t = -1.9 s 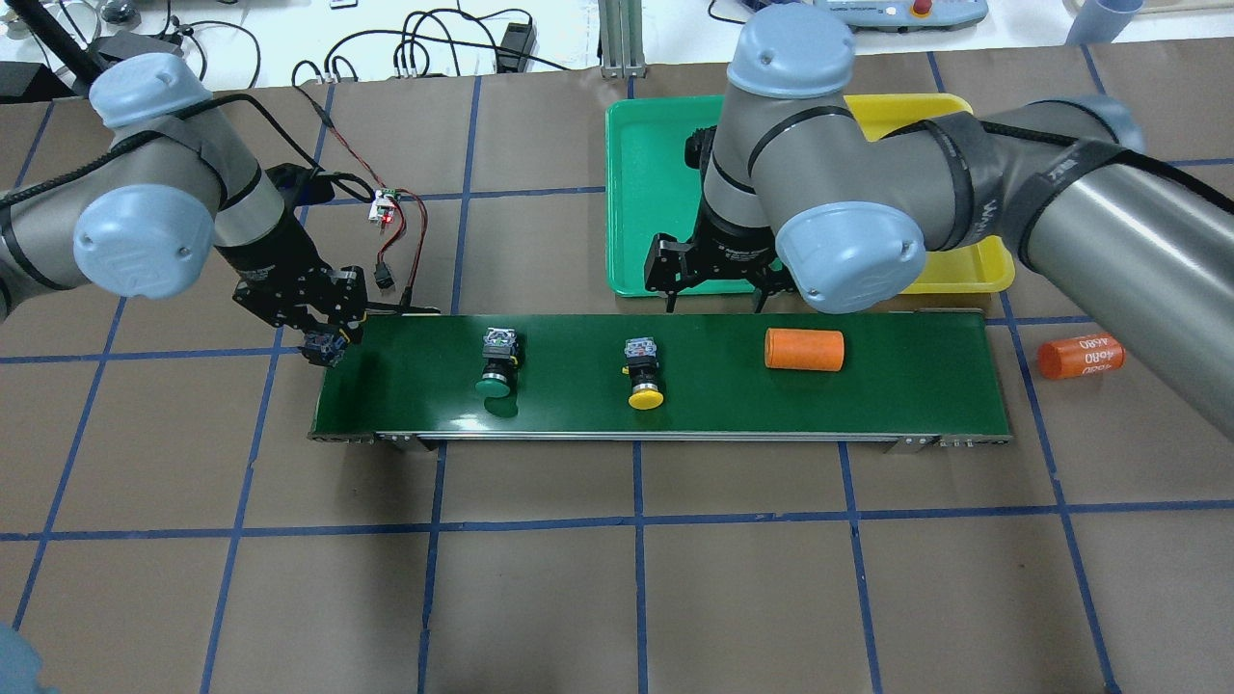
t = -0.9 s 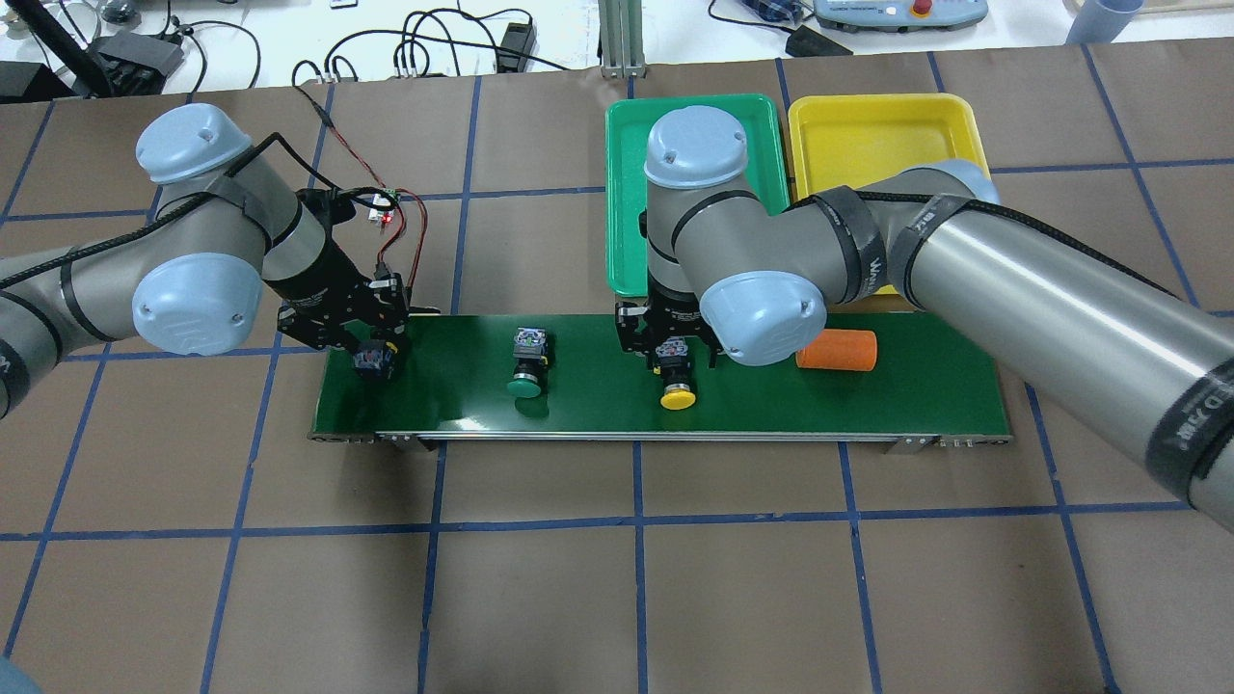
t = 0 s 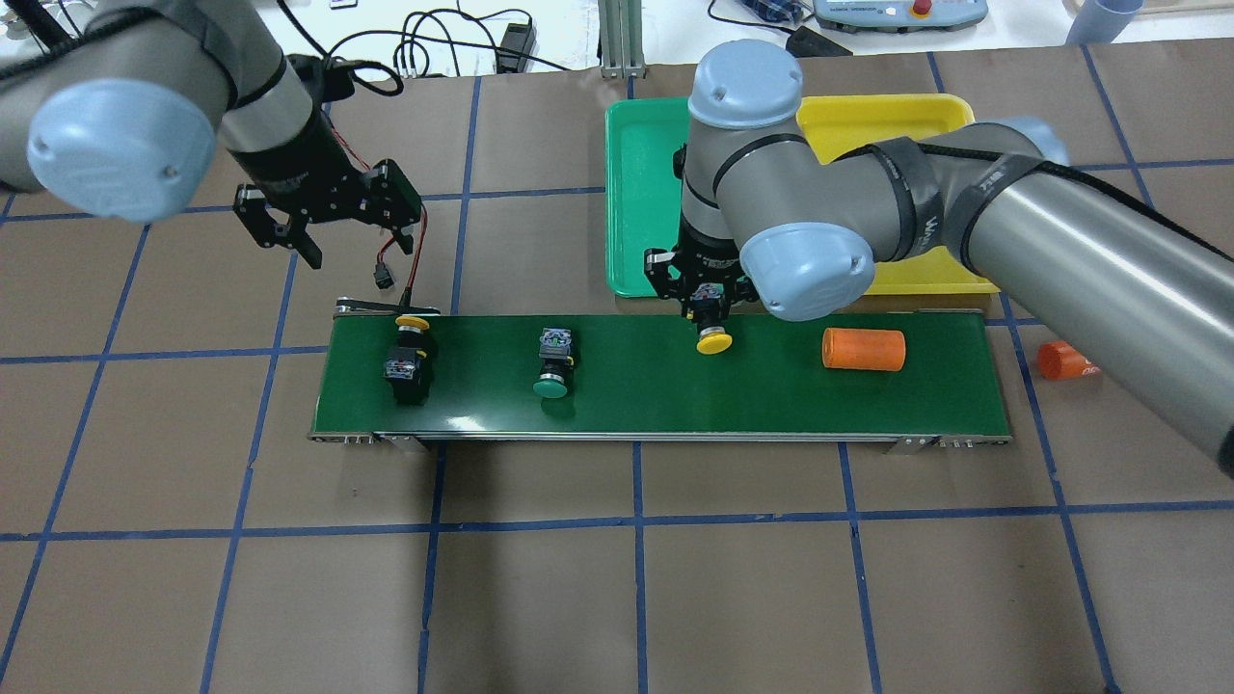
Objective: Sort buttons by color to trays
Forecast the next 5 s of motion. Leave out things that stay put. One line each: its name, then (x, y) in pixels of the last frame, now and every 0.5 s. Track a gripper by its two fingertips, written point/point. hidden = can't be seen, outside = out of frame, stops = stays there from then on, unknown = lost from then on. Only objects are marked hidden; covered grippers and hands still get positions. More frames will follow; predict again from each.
yellow push button: (710, 318) (826, 226) (914, 210) (937, 220) (926, 236) (922, 241) (922, 241) hidden hidden hidden hidden
yellow push button: (409, 357) (421, 357) (435, 357) (449, 357) (462, 357) (474, 357) (490, 355) (505, 355) (519, 354) (533, 353) (549, 353)
green push button: (555, 362) (568, 362) (583, 362) (598, 362) (611, 362) (624, 362) (639, 362) (653, 362) (667, 362) (681, 361) (696, 357)
plain orange cylinder: (864, 349) (878, 349) (893, 349) (908, 349) (923, 347) (937, 347) (953, 347) (967, 347) (983, 347) (1008, 364) (1053, 417)
robot's left gripper: (324, 261)/(407, 247) (287, 172)/(387, 165) (252, 191)/(351, 179) (244, 202)/(342, 188) (243, 200)/(342, 185) (243, 199)/(341, 185) (240, 195)/(339, 181) stops
robot's right gripper: (690, 310)/(724, 311) (812, 210)/(845, 215) (903, 201)/(936, 201) (919, 213)/(951, 213) (903, 211)/(966, 210) (899, 184)/(977, 183) (795, 210)/(880, 212) (710, 293)/(789, 299) (665, 314)/(740, 322) (659, 335)/(730, 341) (682, 338)/(714, 341)

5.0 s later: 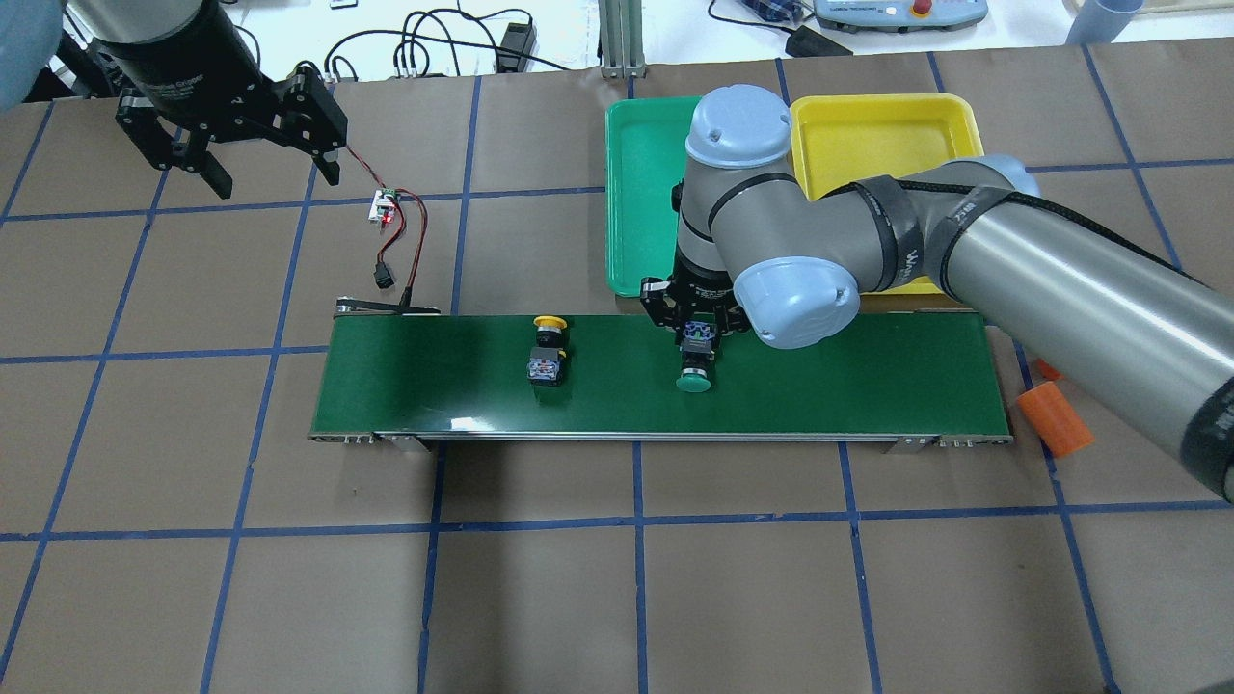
yellow push button: (550, 353) (562, 351) (577, 351) (592, 351) (606, 351) (623, 351) (639, 351) (653, 351) (666, 351) (681, 351) (699, 351)
green push button: (696, 357) (707, 259) (703, 248) (699, 244) stops
robot's right gripper: (683, 337)/(714, 340) (693, 244)/(725, 246) (684, 195)/(714, 193) (682, 210)/(713, 207) (684, 199)/(752, 193) (765, 211)/(849, 209) (783, 261)/(871, 262) (781, 262)/(869, 262) (770, 270)/(857, 272) (711, 287)/(793, 290) (679, 308)/(756, 311)

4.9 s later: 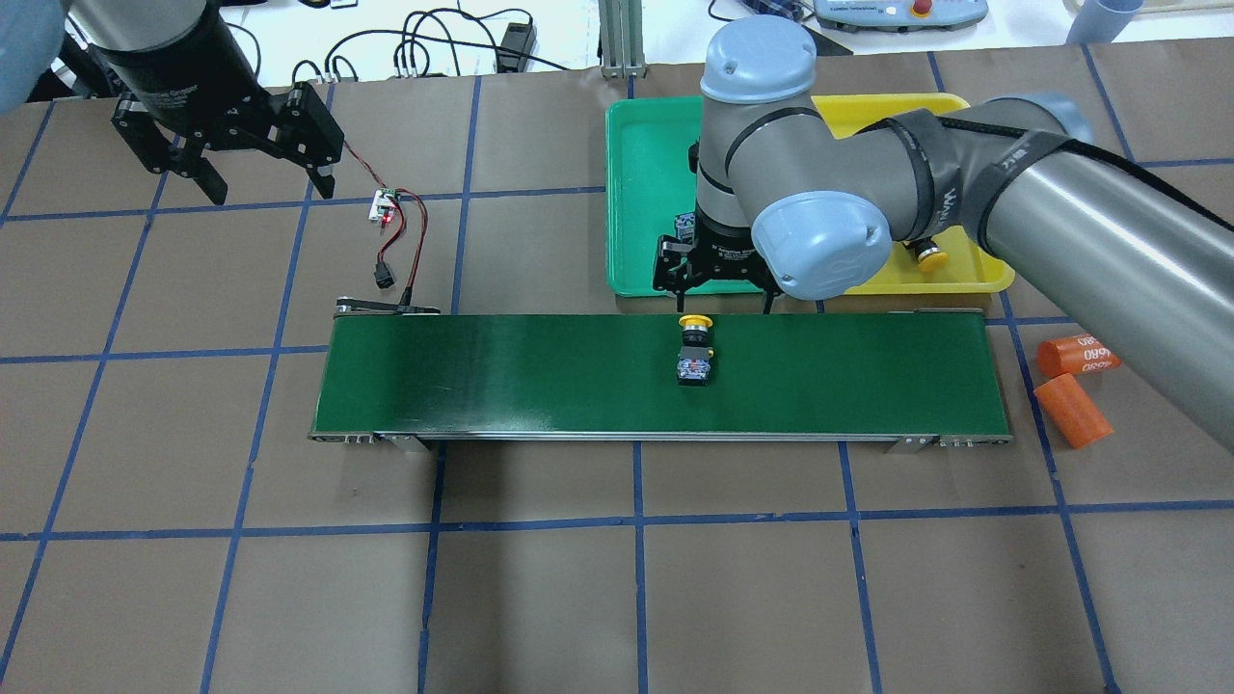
yellow push button: (696, 351) (707, 351) (719, 351) (728, 347) (781, 258) (850, 202) (871, 189) (880, 201) (877, 219) stops
robot's right gripper: (686, 305)/(764, 307) (676, 317)/(750, 318) (691, 347)/(761, 349) (713, 350)/(747, 351) (764, 262)/(799, 263) (846, 198)/(879, 196) (852, 190)/(884, 188) (872, 207)/(906, 203) (865, 197)/(934, 188) (891, 184)/(976, 177) (919, 253)/(1024, 252)

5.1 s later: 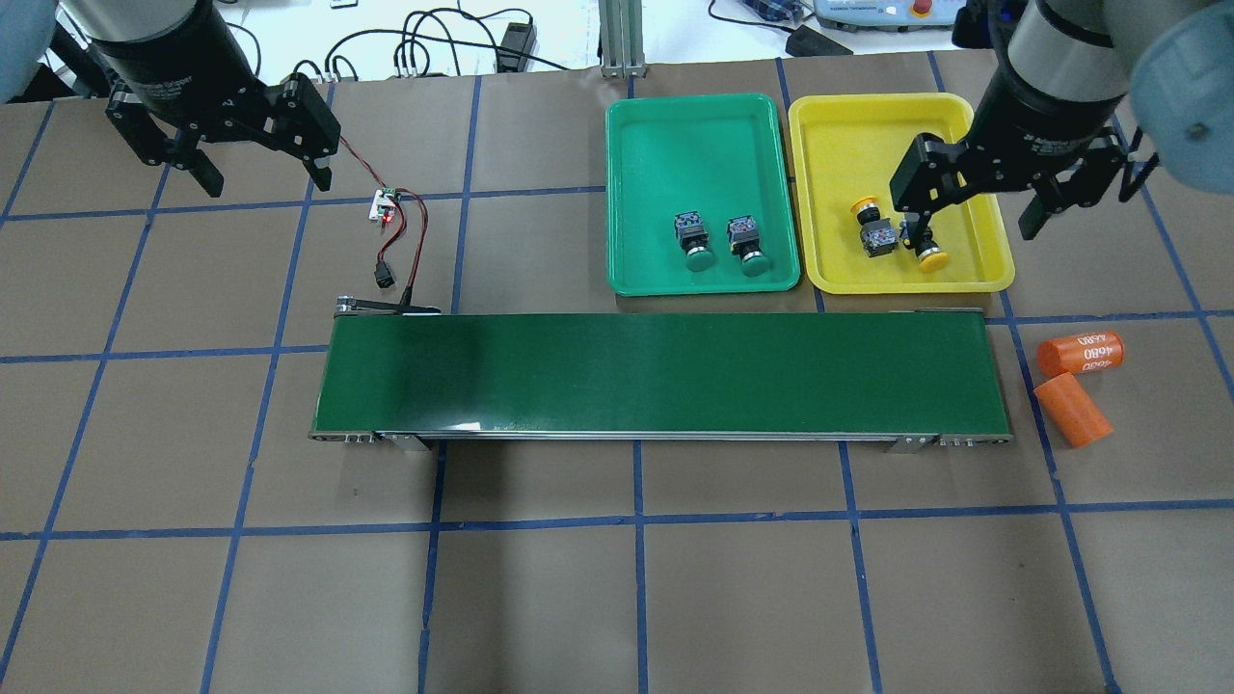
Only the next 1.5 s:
robot's right gripper: (921, 284)/(1028, 284) (913, 278)/(1021, 277) (886, 277)/(993, 274) (890, 274)/(998, 269)

